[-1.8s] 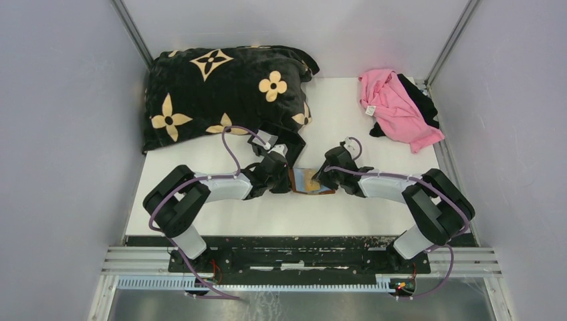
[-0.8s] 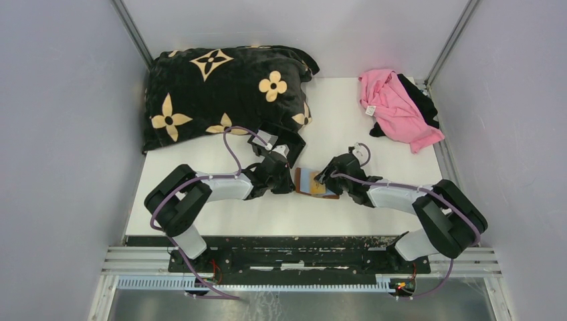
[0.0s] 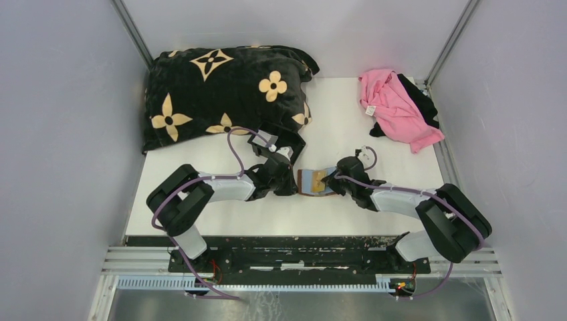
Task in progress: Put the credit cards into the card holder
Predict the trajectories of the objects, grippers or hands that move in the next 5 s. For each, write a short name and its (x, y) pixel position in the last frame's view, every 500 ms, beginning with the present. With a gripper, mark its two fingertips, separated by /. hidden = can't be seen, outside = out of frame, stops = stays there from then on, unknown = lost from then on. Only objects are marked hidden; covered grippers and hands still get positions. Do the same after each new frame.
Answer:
brown card holder with blue sleeves: (320, 182) (318, 180) (317, 178) (318, 176) (318, 173) (318, 169) (317, 165) (318, 169) (320, 173) (321, 179) (321, 180)
gold credit card: (320, 182) (318, 180) (317, 178) (318, 173) (319, 169) (317, 167) (315, 165) (317, 168) (320, 172) (320, 179) (320, 180)
robot's left gripper: (296, 193)/(296, 193) (298, 194)/(298, 194) (298, 194)/(298, 194) (298, 194)/(298, 194) (299, 194)/(299, 194) (300, 194)/(300, 194) (302, 192)/(302, 192) (292, 190)/(292, 190) (284, 185)/(284, 185) (289, 179)/(289, 179) (298, 181)/(298, 181)
robot's right gripper: (324, 180)/(324, 180) (319, 176)/(320, 177) (321, 175)/(321, 176) (321, 172)/(321, 172) (320, 166)/(320, 166) (320, 163)/(320, 163) (317, 163)/(317, 163) (319, 163)/(319, 163) (324, 170)/(324, 170) (324, 176)/(324, 176) (325, 178)/(325, 178)

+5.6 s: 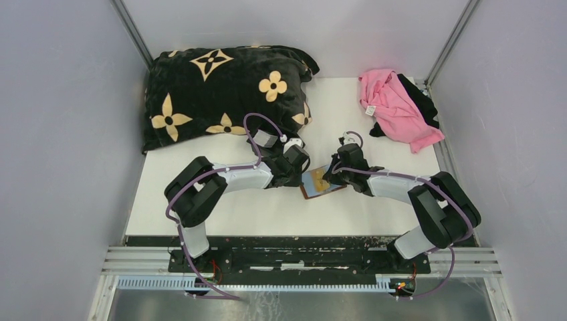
gold credit card: (322, 180) (320, 180) (321, 182) (321, 182) (321, 181) (320, 179) (318, 184) (317, 189) (319, 187) (314, 186) (308, 187)
robot's right gripper: (325, 177)/(325, 177) (323, 176)/(323, 176) (322, 177)/(322, 177) (331, 180)/(331, 180) (327, 176)/(327, 176) (323, 176)/(323, 176) (323, 180)/(323, 180) (321, 186)/(321, 186) (325, 183)/(325, 183) (320, 183)/(320, 183) (311, 185)/(314, 186)

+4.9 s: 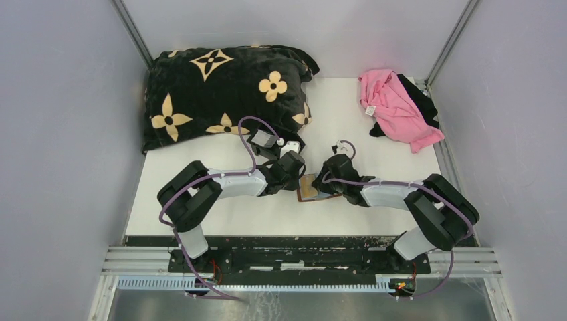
robot's left gripper: (296, 183)/(296, 183) (296, 183)/(296, 183) (296, 183)/(296, 183) (297, 184)/(297, 184) (298, 184)/(298, 184) (289, 184)/(292, 185) (259, 175)/(283, 176) (231, 175)/(250, 166) (236, 171)/(251, 162) (240, 170)/(253, 161) (244, 165)/(256, 156)
robot's right gripper: (313, 184)/(314, 185) (316, 187)/(324, 188) (315, 185)/(324, 185) (313, 187)/(322, 187) (315, 185)/(324, 185) (316, 179)/(325, 178) (314, 168)/(324, 166) (296, 146)/(306, 144) (267, 139)/(276, 135) (259, 134)/(267, 129) (260, 133)/(267, 129)

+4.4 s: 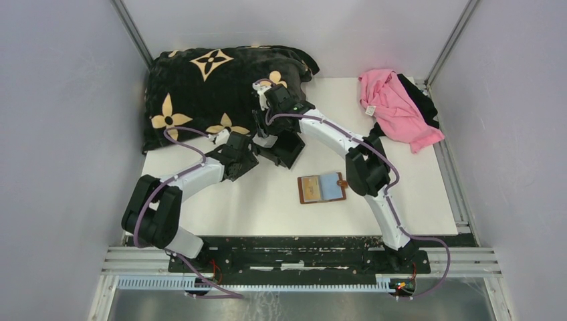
silver-white credit card: (264, 139) (265, 139) (266, 137) (267, 136) (267, 136) (267, 135) (274, 129) (290, 139) (292, 162) (289, 170) (289, 173)
robot's left gripper: (240, 171)/(253, 162) (243, 166)/(256, 156) (250, 159)/(260, 151) (251, 159)/(260, 151) (251, 158)/(260, 151) (251, 158)/(260, 151) (249, 158)/(259, 150) (248, 149)/(261, 141) (273, 155)/(281, 154) (278, 165)/(283, 166) (283, 166)/(284, 166)
robot's right gripper: (259, 134)/(268, 130) (260, 133)/(267, 129) (262, 130)/(267, 128) (263, 130)/(267, 128) (262, 129)/(266, 128) (267, 127)/(268, 127) (275, 119)/(275, 119) (292, 127)/(292, 127) (297, 157)/(297, 157) stops

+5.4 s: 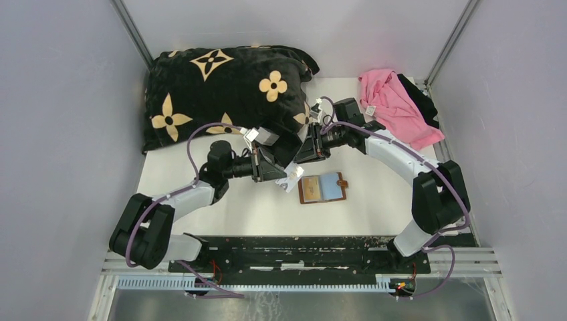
silver-white credit card: (290, 177) (306, 187) (313, 190) (316, 186) stops
robot's left gripper: (286, 174)/(286, 174) (304, 185)/(304, 185) (312, 186)/(312, 186) stops
robot's right gripper: (295, 160)/(297, 161) (321, 161)/(327, 161) (345, 173)/(345, 173) (342, 176)/(342, 176) (342, 179)/(342, 179) (341, 184)/(341, 184) stops

